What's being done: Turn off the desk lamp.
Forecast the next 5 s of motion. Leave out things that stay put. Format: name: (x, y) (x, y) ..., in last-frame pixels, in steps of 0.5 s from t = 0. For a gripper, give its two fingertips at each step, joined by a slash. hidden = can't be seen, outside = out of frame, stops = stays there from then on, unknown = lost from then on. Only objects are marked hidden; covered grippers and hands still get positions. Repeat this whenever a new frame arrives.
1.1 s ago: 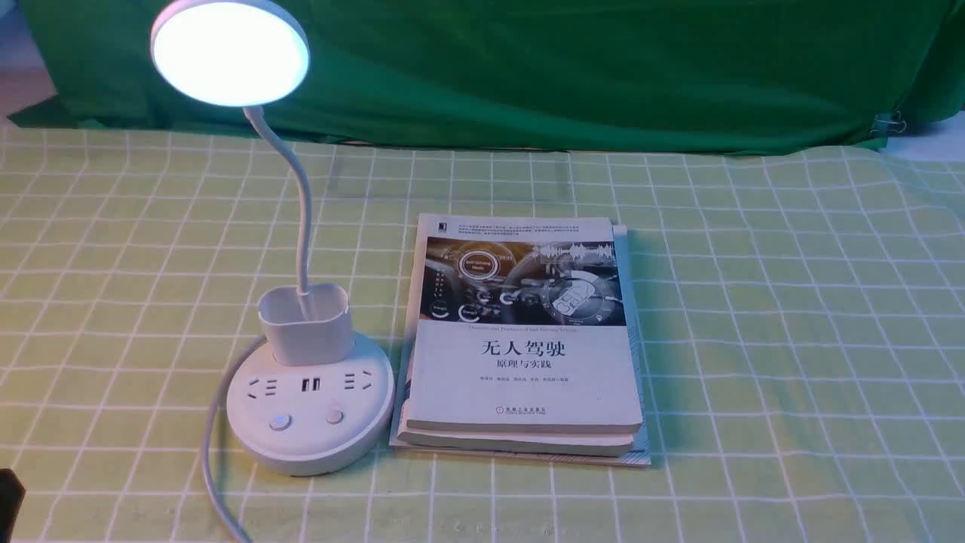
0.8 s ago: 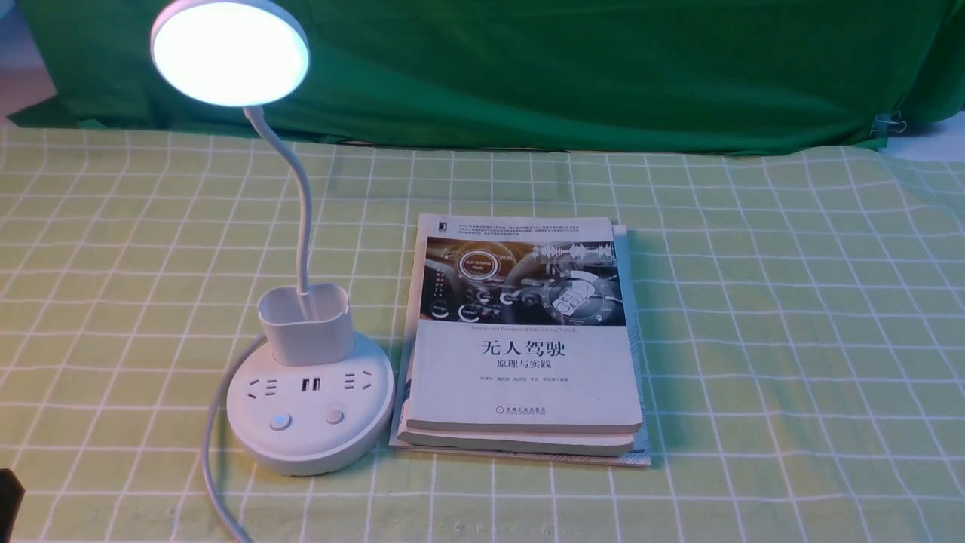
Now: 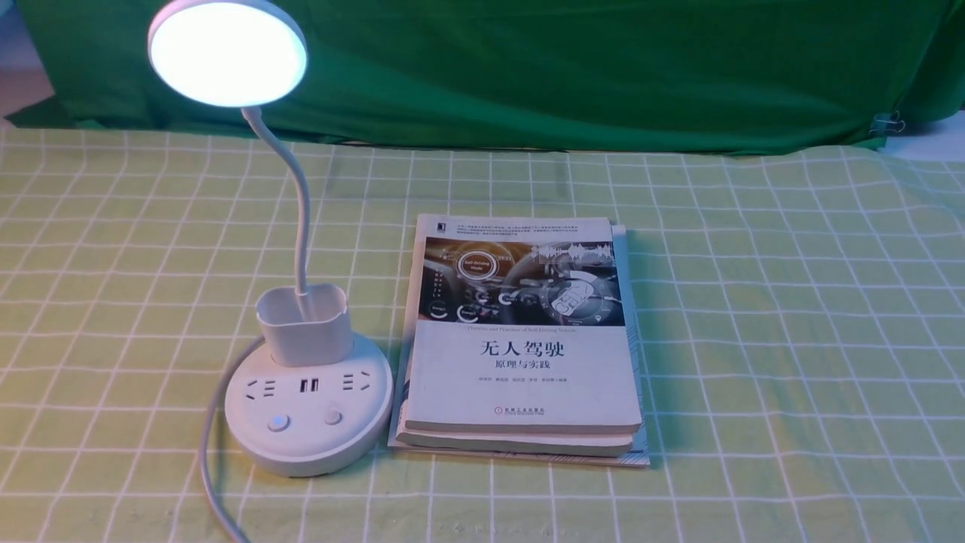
robot's left gripper: outside (73, 402)/(73, 402) (301, 425)/(302, 425) (344, 403)/(344, 403) (339, 419)/(339, 419) (343, 406)/(343, 406) (347, 425)/(347, 425) (346, 405)/(346, 405) (320, 424)/(320, 424) (215, 409)/(215, 409) (171, 438)/(172, 438)

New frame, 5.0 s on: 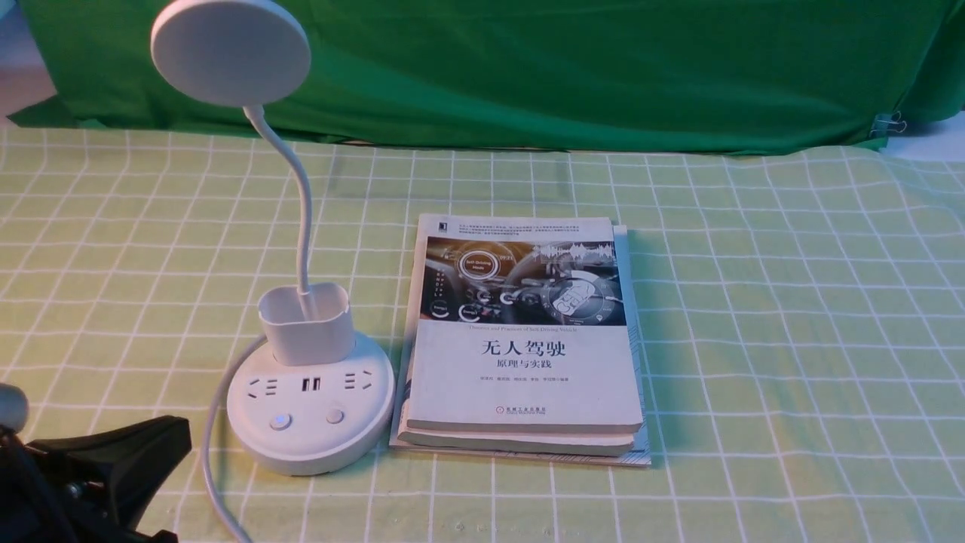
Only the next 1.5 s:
robot's left gripper: (171, 438)/(172, 438) outside outside outside

